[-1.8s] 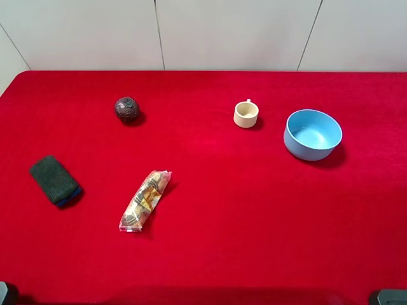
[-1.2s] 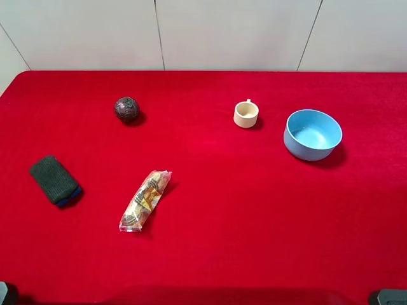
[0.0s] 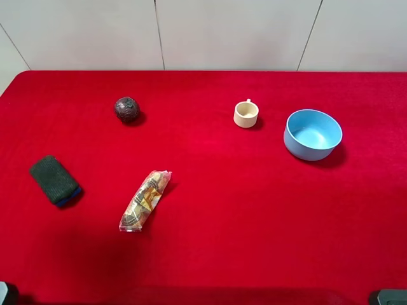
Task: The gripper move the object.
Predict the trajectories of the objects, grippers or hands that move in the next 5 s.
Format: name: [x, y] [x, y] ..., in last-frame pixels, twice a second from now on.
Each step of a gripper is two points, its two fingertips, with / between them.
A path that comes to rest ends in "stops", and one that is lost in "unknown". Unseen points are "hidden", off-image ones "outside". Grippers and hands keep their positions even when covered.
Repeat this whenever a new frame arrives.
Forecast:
black robot gripper: outside outside [6, 90]/[53, 86] [29, 88]/[77, 84] [67, 86]/[113, 89] [92, 99]/[134, 104] [100, 104]/[140, 109] [105, 108]/[143, 114] [112, 112]/[138, 115] [113, 113]/[137, 116] [113, 107]/[137, 110]

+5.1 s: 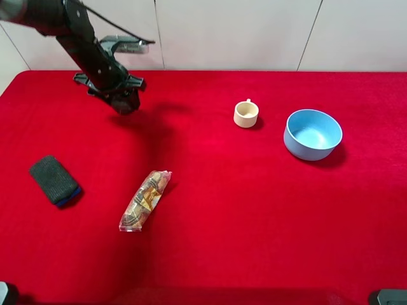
dark purple round fruit: [123, 103] [122, 79] [142, 64] [185, 72] [228, 100] [257, 131] [285, 157] [300, 169] [303, 174] [305, 169] [302, 170]
black robot gripper: [113, 106]/[137, 109] [110, 83]/[137, 85] [129, 69]/[158, 71] [172, 75]/[201, 82] [217, 100]/[244, 113] [246, 131]/[272, 147] [274, 156]/[300, 176] [289, 167]/[313, 187] [293, 171]/[314, 192] [296, 165]/[315, 187] [293, 166]/[312, 189]

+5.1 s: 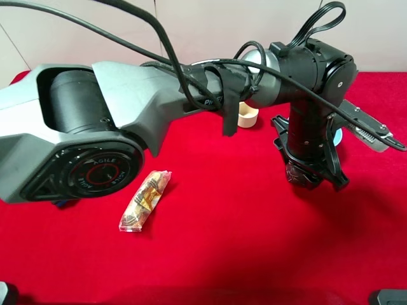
dark purple round fruit: [301, 171] [300, 172] [294, 177] stops
black robot gripper: [292, 167]/[312, 189] [291, 166]/[312, 190] [282, 159]/[318, 196] [285, 152]/[322, 191] [292, 136]/[334, 176] [299, 103]/[345, 146] [286, 68]/[335, 114] [238, 54]/[287, 99] [183, 50]/[227, 89] [135, 104]/[142, 111] [92, 137]/[95, 142]

